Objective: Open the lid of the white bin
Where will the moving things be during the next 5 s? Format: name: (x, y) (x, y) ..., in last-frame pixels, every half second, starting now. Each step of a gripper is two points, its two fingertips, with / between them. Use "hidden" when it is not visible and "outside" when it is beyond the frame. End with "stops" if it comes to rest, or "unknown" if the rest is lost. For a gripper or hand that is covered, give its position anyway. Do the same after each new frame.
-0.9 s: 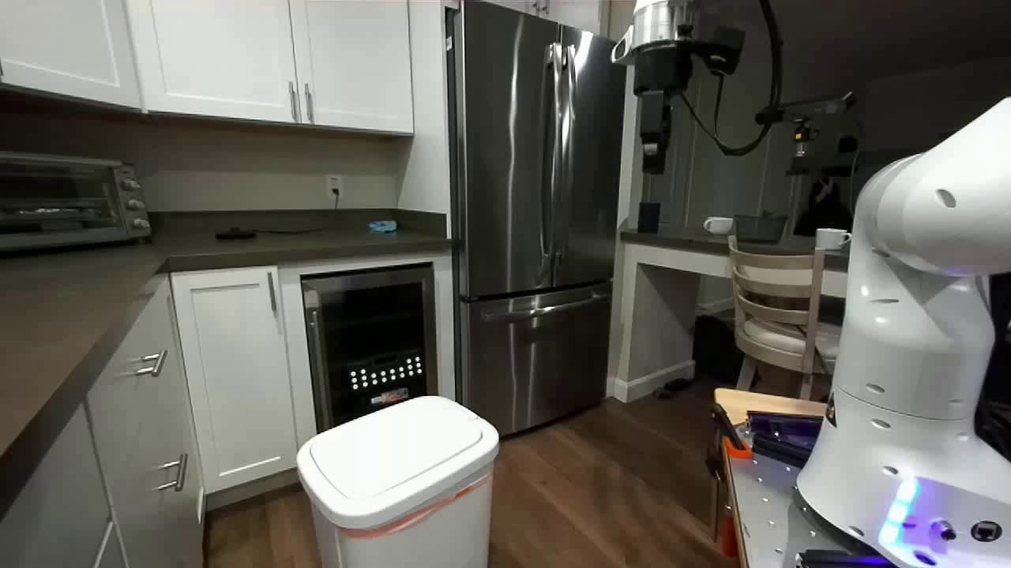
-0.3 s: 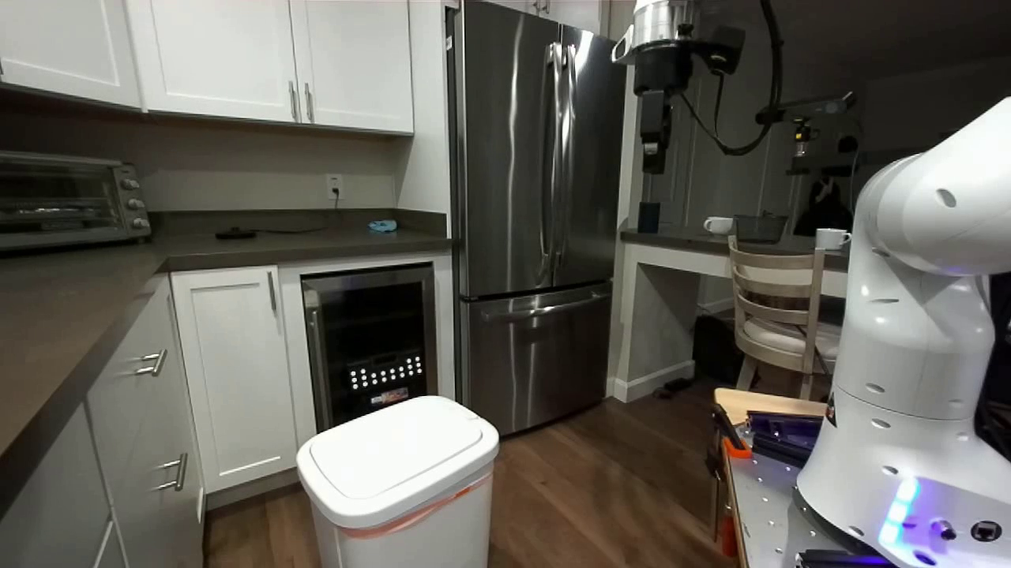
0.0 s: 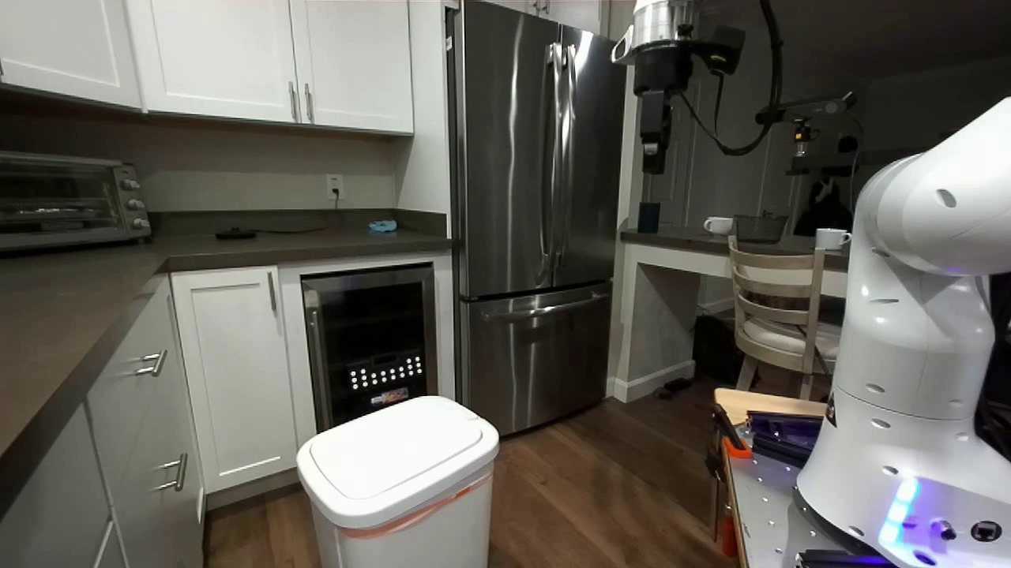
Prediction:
black robot gripper: (652, 174)/(659, 169) (651, 181)/(657, 175) (626, 284)/(635, 270) (568, 353)/(569, 341) (510, 421)/(504, 412) (497, 407)/(493, 403) (488, 379)/(485, 376) (482, 371)/(479, 369) (475, 374)/(472, 372) (468, 377)/(465, 375) (475, 386)/(472, 384)

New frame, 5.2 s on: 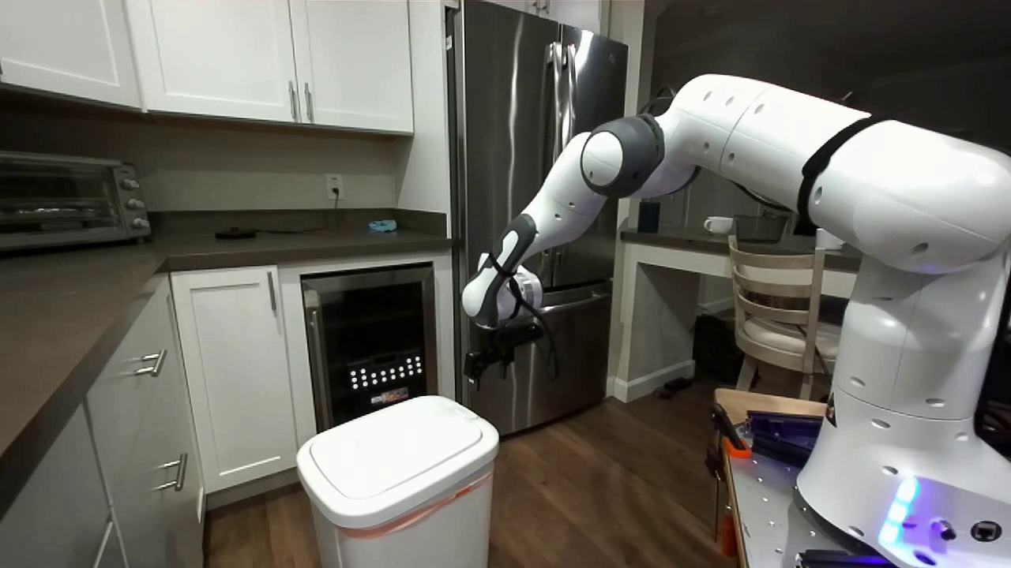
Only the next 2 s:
white bin lid: (397, 448) (397, 447) (393, 435) (346, 413) (340, 415)
black robot gripper: (479, 390)/(475, 388) (473, 415)/(470, 413) (457, 404)/(453, 402) (429, 335)/(426, 334) (438, 303)/(434, 301)

